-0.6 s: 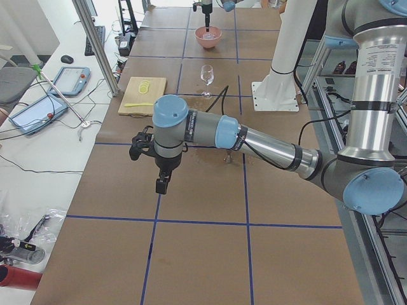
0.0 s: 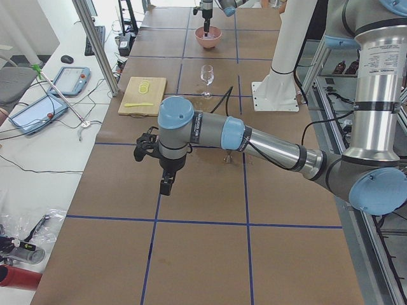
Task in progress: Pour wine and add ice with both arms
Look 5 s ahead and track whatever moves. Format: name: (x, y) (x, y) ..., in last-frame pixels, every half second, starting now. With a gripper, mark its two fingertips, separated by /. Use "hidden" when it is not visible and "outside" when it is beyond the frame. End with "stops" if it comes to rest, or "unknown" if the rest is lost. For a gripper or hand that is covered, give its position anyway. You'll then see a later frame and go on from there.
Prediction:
clear ice cube: (206, 36) (203, 34) (200, 32) (199, 36) (201, 51) (203, 63) (205, 66) (206, 70) (207, 76) stops
robot's left gripper: (167, 194)/(175, 172) (166, 196)/(174, 173) (170, 198)/(177, 176) (173, 201)/(180, 178) (180, 204)/(186, 181) (182, 204)/(188, 181) (183, 205)/(188, 181) (183, 205)/(188, 181) (181, 205)/(187, 182) (172, 208)/(181, 185) (174, 203)/(182, 181)
robot's right gripper: (207, 39)/(208, 35) (208, 40)/(208, 38) (206, 37)/(206, 36) (193, 36)/(194, 35) (196, 54)/(197, 53) (203, 68)/(204, 67) (206, 71)/(207, 69) (206, 71)/(208, 69) (201, 63)/(205, 59) (193, 46)/(196, 40) (190, 30)/(191, 23)

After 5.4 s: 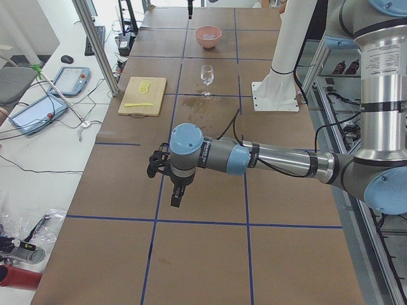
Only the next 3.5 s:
robot's left gripper: (177, 204)/(184, 182) (181, 209)/(187, 187) (178, 218)/(184, 196) (183, 224)/(189, 201) (192, 224)/(196, 201) (194, 225)/(198, 202) (194, 221)/(198, 198) (192, 219)/(196, 197)
robot's right gripper: (191, 21)/(191, 14) (196, 15)/(195, 9) (202, 11)/(200, 6) stops

